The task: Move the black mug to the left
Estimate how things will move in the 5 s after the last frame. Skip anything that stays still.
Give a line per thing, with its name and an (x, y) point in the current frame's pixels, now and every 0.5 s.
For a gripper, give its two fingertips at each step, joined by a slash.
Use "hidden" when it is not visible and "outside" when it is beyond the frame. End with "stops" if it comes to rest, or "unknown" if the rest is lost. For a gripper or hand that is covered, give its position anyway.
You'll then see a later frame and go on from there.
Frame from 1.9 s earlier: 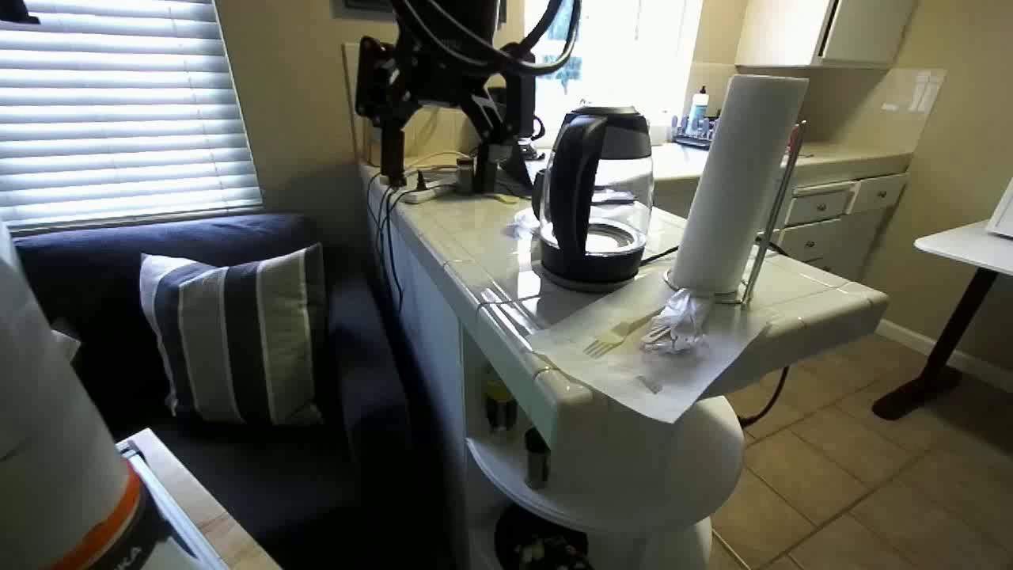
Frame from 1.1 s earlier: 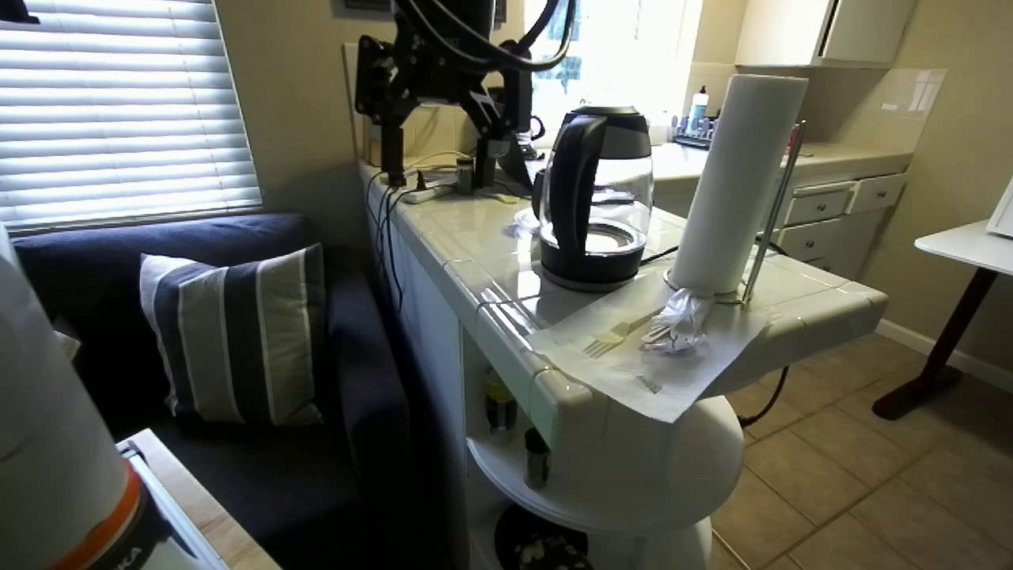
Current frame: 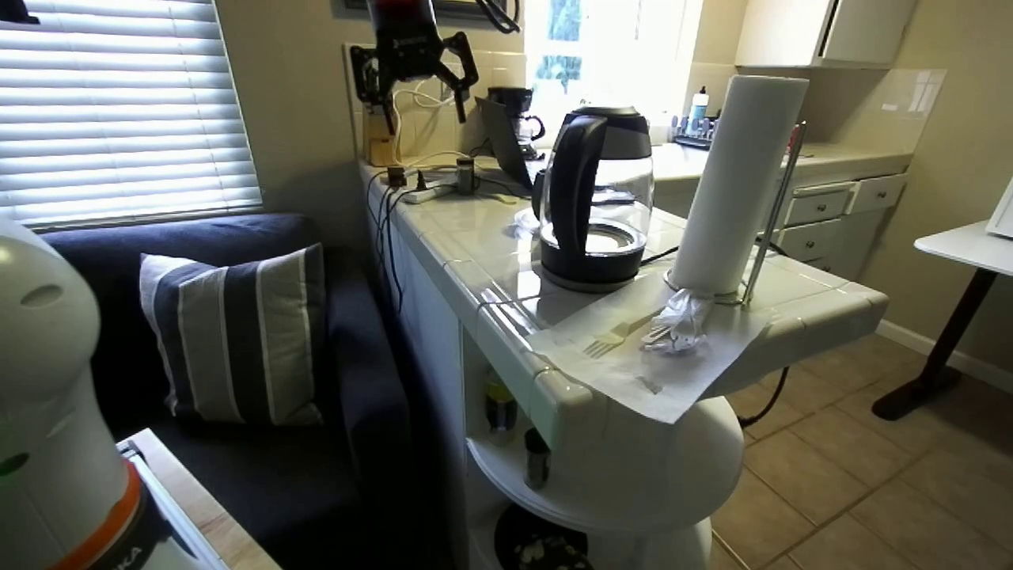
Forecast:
gripper: (463, 123)/(399, 135) (499, 126)/(449, 140) (525, 142)/(480, 156) (530, 146)/(486, 160) (533, 147)/(489, 161) (542, 160)/(500, 175) (548, 165)/(507, 181) (551, 171)/(513, 187) (542, 181)/(526, 187) (536, 192)/(532, 193) (533, 188)/(529, 190)

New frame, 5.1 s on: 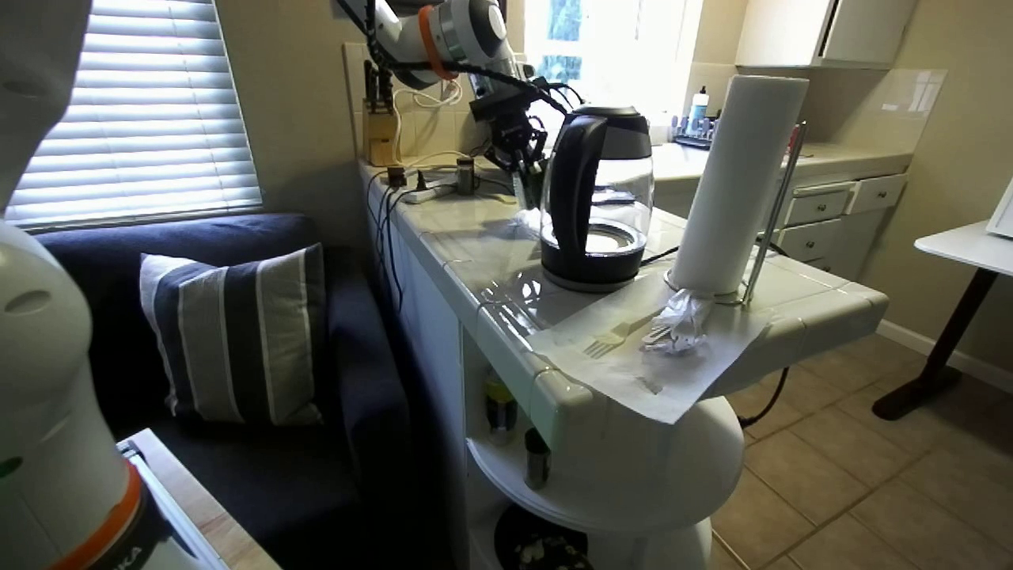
black mug: (554, 182) (540, 172) (525, 163) (501, 167) (493, 174) (490, 178) (485, 180) (480, 182) (477, 184) (483, 185) (489, 185)
gripper: (531, 184)/(527, 186) (528, 163)/(524, 164) (501, 156)/(497, 157) (478, 155)/(473, 155) (472, 164)/(468, 164) (472, 164)/(468, 164) (464, 173)/(460, 173) (458, 168)/(454, 167) (458, 171)/(454, 170) (463, 171)/(459, 170) (473, 170)/(467, 169)

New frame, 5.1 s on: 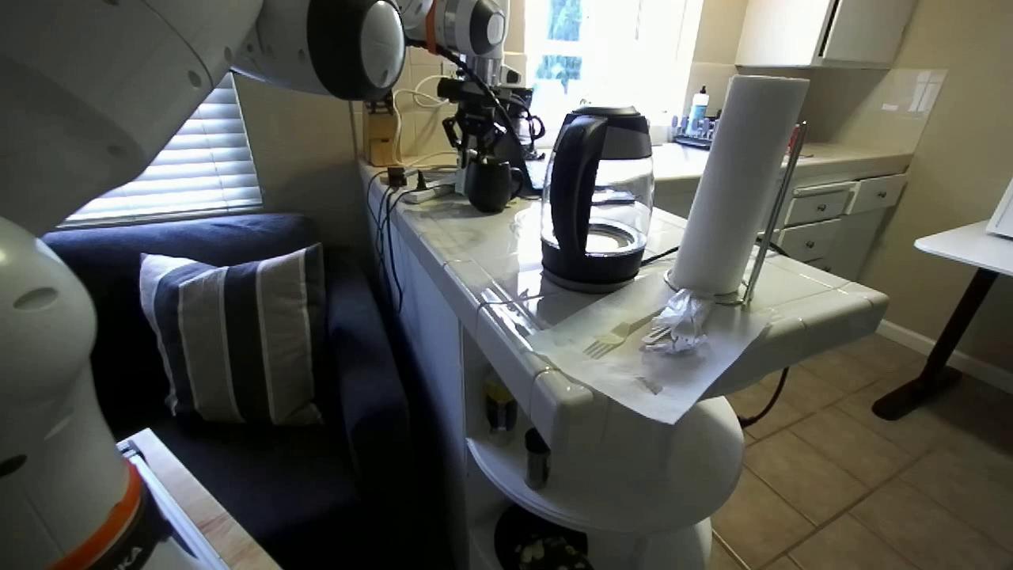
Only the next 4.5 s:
gripper: (478, 169)/(466, 167) (484, 162)/(451, 156) (460, 143)/(421, 134) (449, 121)/(418, 113) (446, 99)/(424, 101) (477, 67)/(444, 83) (492, 77)/(454, 82) (481, 121)/(443, 117) (475, 133)/(436, 130) (475, 134)/(436, 131)

